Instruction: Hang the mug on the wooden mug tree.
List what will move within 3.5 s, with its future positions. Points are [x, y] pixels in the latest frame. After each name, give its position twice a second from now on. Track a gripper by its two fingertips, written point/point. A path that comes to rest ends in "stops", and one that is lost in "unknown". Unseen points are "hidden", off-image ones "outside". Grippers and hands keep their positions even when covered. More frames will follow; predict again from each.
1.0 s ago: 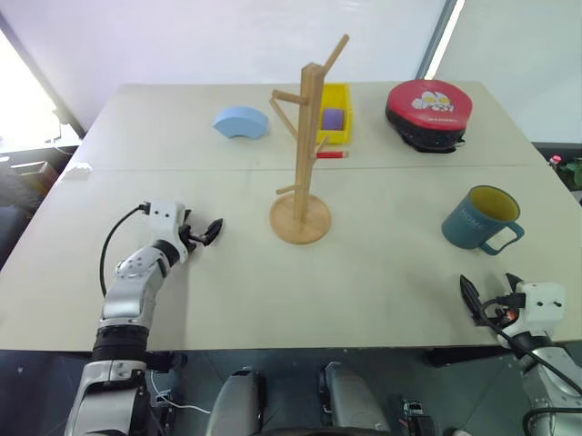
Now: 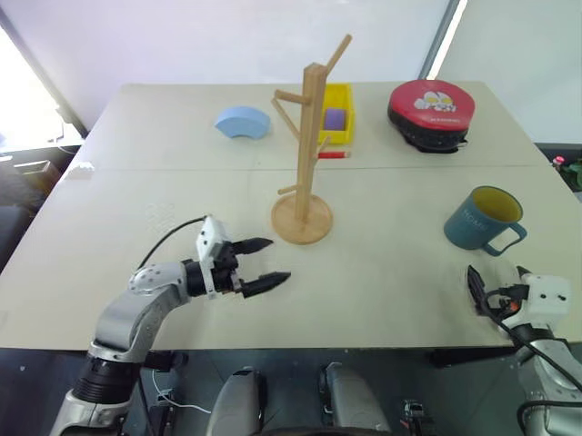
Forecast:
teal mug with yellow interior: [482, 218] [482, 218] [482, 218] [414, 217] [346, 216] [340, 194] [330, 185] [324, 185]
left gripper: [274, 242]/[291, 273] [296, 248]/[311, 287] [305, 248]/[320, 289] [285, 239]/[302, 277] [266, 231]/[284, 266] [252, 209]/[272, 245] [243, 194]/[264, 230] [240, 189]/[262, 223]
right gripper: [469, 265]/[517, 266] [484, 246]/[521, 249] [490, 232]/[512, 235] [426, 211]/[439, 209] [361, 190]/[366, 183] [354, 165]/[359, 158] [341, 155]/[346, 147] [332, 156]/[336, 149]

